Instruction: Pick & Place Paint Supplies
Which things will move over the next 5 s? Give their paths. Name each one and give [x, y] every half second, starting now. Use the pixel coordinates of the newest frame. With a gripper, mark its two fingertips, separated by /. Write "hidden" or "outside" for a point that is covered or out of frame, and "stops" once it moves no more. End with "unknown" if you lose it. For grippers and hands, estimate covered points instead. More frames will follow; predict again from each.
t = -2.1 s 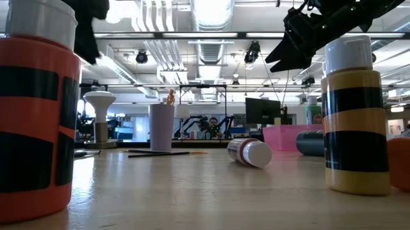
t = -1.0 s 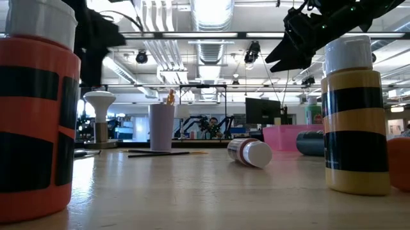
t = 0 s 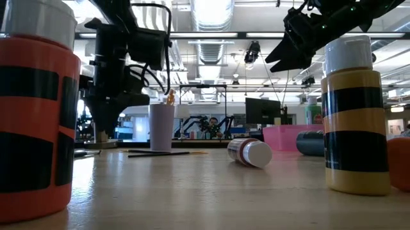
black paintbrush: [85, 153] [85, 153] [85, 153] [93, 147] [127, 120] [161, 94] [187, 71] [176, 70] [164, 88] [165, 104] [165, 113]
robot's left gripper: [101, 129]/[108, 132] [97, 143]/[104, 146] [96, 151]/[104, 153] [102, 152]/[103, 152] [125, 146]/[125, 146] [194, 77]/[194, 77] [194, 51]/[194, 51] [177, 48]/[177, 48] [166, 60]/[166, 60] [169, 76]/[169, 76] [172, 92]/[172, 92]

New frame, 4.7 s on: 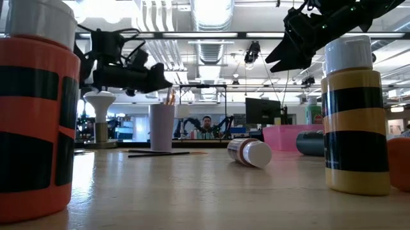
black paintbrush: [165, 111] [165, 114] [165, 118] [165, 121] stops
robot's left gripper: [171, 85]/[171, 85] [171, 97]/[171, 97] [170, 100]/[172, 100] [170, 76]/[174, 74] [163, 6]/[163, 0] outside outside [15, 1]/outside outside outside outside

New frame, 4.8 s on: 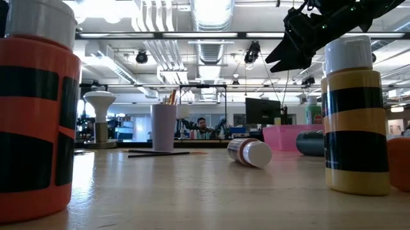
small white-capped paint bottle with black label: hidden hidden hidden hidden hidden hidden hidden hidden hidden [103, 111] [174, 66]
robot's left gripper: outside outside outside outside outside outside outside outside outside [119, 111]/[124, 108] [182, 64]/[186, 59]

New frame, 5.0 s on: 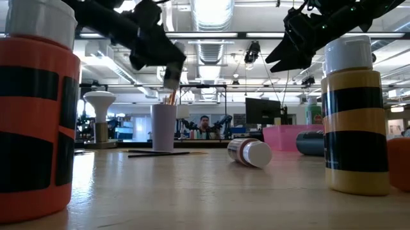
small white-capped paint bottle with black label: [174, 66] [195, 62] [215, 60] [230, 62] [237, 62] stops
robot's left gripper: [182, 64]/[186, 59] [194, 46]/[196, 40] [225, 59]/[226, 53] [239, 62]/[242, 57] [241, 57]/[243, 51] stops
robot's right gripper: [266, 62]/[270, 71] [265, 61]/[270, 70] [253, 49]/[258, 64] [248, 35]/[252, 52] [237, 35]/[240, 51] [227, 41]/[231, 52] [229, 40]/[230, 46] stops

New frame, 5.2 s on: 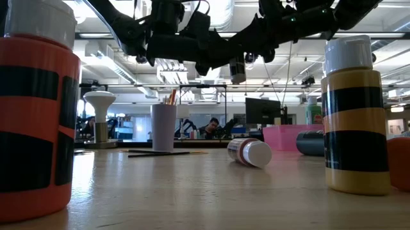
small white-capped paint bottle with black label: [236, 61] [250, 68] [263, 75] [302, 86] hidden hidden hidden [318, 121] [307, 124] [303, 129] [303, 133]
robot's left gripper: [241, 58]/[243, 52] [240, 61]/[243, 55] [220, 77]/[227, 72] [218, 78]/[226, 73] [219, 77]/[227, 72] [219, 76]/[227, 71] [221, 72]/[228, 66] stops
robot's right gripper: [229, 42]/[230, 46] [229, 42]/[231, 47] [245, 61]/[248, 63] [298, 77]/[304, 78] [325, 87]/[332, 88] [342, 94]/[351, 94] [343, 100]/[352, 100] [335, 105]/[343, 104] [323, 112]/[331, 111] [322, 117]/[330, 116] [319, 115]/[334, 114]

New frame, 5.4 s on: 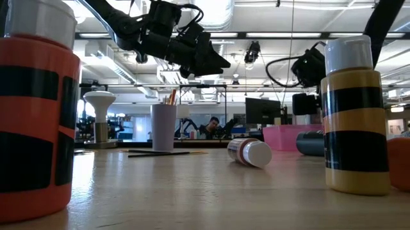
dark teal paint bottle: [325, 144] [325, 144] [325, 144] [325, 144] [325, 144] [325, 144] [325, 144] [325, 143] [325, 142] [322, 137] [306, 119]
robot's left gripper: [222, 71]/[229, 66] [222, 71]/[229, 66] [221, 75]/[228, 69] [221, 80]/[228, 73] [228, 76]/[232, 70] [228, 78]/[232, 72] [228, 78]/[232, 72] [228, 78]/[232, 72] [228, 78]/[232, 72] [225, 83]/[227, 76] [217, 62]/[214, 40]
robot's right gripper: [316, 110]/[334, 108] [309, 88]/[329, 87] [290, 51]/[304, 48] [280, 13]/[289, 15] [311, 37]/[317, 43] [320, 56]/[328, 62] [336, 92]/[348, 93] [344, 123]/[360, 122] [350, 155]/[366, 153] [348, 148]/[352, 148] [328, 128]/[325, 129]

